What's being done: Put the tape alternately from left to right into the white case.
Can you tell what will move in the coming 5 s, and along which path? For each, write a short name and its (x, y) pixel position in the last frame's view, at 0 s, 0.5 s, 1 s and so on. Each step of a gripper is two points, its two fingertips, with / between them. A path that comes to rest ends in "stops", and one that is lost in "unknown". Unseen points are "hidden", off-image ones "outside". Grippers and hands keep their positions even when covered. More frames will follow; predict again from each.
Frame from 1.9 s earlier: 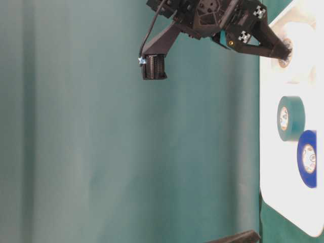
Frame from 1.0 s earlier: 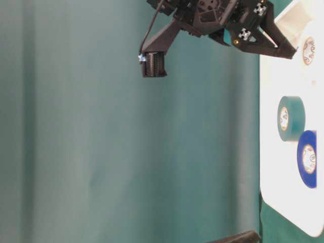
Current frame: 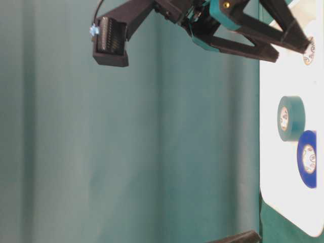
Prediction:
right gripper: (308, 48)/(277, 58) (323, 33)/(293, 50) (323, 34)/(293, 50) (323, 35)/(293, 51) (323, 36)/(293, 52) (323, 38)/(292, 54) (323, 37)/(293, 53) stops

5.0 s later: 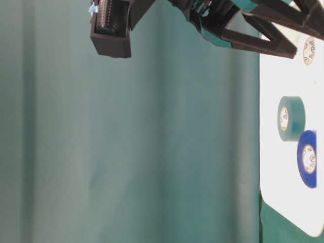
red tape roll: hidden hidden (280, 223) (278, 189) (276, 136) (280, 123) (284, 112) (299, 109) (309, 108) stops
right gripper: (323, 36)/(295, 53) (323, 36)/(295, 53) (323, 35)/(296, 53) (323, 32)/(299, 51) (323, 29)/(302, 50) stops
left gripper: outside outside (272, 226)/(267, 221) (271, 192)/(267, 187) (270, 139)/(267, 136) (274, 125)/(269, 124) (277, 113)/(271, 114) (280, 112)/(271, 113) (279, 117)/(268, 118) (275, 138)/(260, 139) (280, 185)/(256, 176)

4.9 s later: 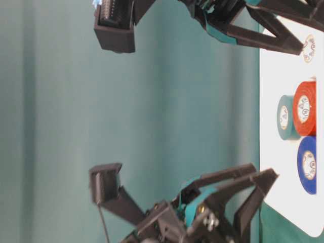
right gripper: (323, 29)/(302, 50) (323, 29)/(302, 50) (323, 27)/(303, 49) (323, 12)/(315, 23) (323, 0)/(323, 3) outside outside outside outside outside (315, 16)/(315, 16)
left gripper: (276, 173)/(254, 168) (296, 236)/(266, 210) (306, 242)/(275, 236) (307, 242)/(276, 237) (308, 242)/(276, 237) (308, 242)/(277, 238) (310, 242)/(279, 240) (312, 242)/(280, 241) (313, 242)/(282, 242) stops

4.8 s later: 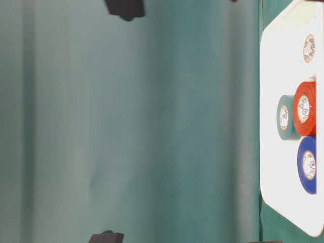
black tape roll: hidden hidden hidden (272, 118) (266, 130) (261, 142) (270, 145) (282, 145) (287, 145) stops
right gripper: (323, 0)/(323, 0) (302, 41)/(301, 41) (280, 81)/(278, 81) (262, 116)/(259, 116) (258, 127)/(256, 126) (253, 139)/(252, 136) (255, 142)/(252, 139) (259, 144)/(253, 139) (268, 133)/(255, 129) (280, 112)/(259, 112) (296, 85)/(266, 91)

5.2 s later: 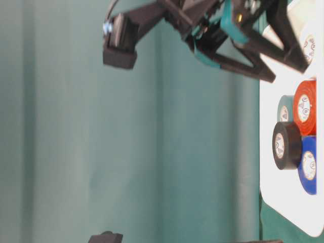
yellow tape roll: hidden hidden hidden hidden hidden hidden hidden hidden hidden (283, 138) (265, 97)
right gripper: (306, 68)/(274, 78) (316, 28)/(281, 47) (321, 23)/(284, 44) (322, 20)/(288, 41) (323, 17)/(292, 38) (323, 15)/(293, 37) stops
left gripper: (315, 242)/(283, 242) (314, 242)/(282, 242) (323, 240)/(309, 206) (323, 210)/(316, 180) (323, 180)/(323, 153) (323, 170)/(323, 155) (323, 169)/(323, 157) (323, 167)/(323, 155) (316, 164)/(301, 153) (300, 148)/(275, 141) (281, 100)/(261, 99)

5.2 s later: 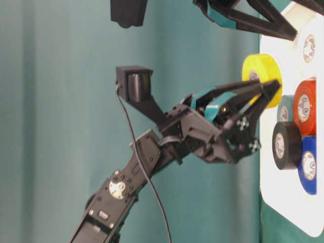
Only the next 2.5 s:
yellow tape roll: (262, 81) (262, 69) (286, 61) (291, 60) stops
left gripper: (278, 84)/(259, 83) (279, 69)/(261, 70) (284, 68)/(256, 68) (285, 74)/(256, 74) (299, 117)/(269, 107) (316, 169)/(287, 147)

